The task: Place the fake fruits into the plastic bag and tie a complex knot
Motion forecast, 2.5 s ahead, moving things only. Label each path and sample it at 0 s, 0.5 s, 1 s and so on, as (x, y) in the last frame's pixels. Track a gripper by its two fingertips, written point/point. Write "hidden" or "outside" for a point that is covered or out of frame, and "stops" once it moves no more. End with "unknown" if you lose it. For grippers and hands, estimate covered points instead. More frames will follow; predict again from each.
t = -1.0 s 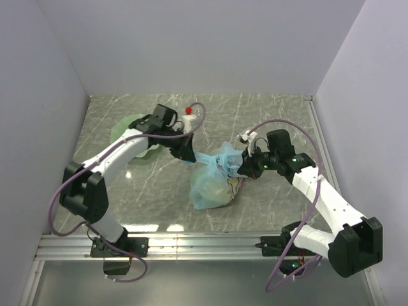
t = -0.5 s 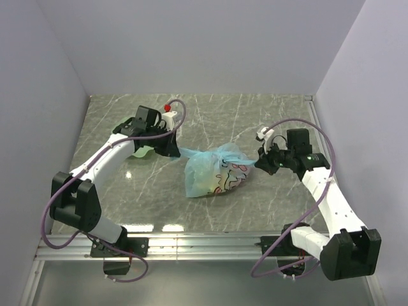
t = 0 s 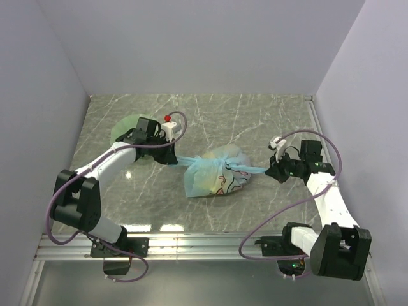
light blue plastic bag of fruits: (217, 171) (219, 149) (216, 151) (212, 151) stops
robot's left gripper: (175, 161)/(175, 161) (176, 131)/(176, 131) (175, 145)/(175, 145) (150, 128)/(166, 132) (140, 100)/(160, 104) (134, 140)/(154, 143)
robot's right gripper: (268, 173)/(268, 173) (271, 147)/(271, 147) (263, 158)/(263, 158) (263, 158)/(275, 150) (265, 139)/(283, 134) (263, 159)/(281, 159)

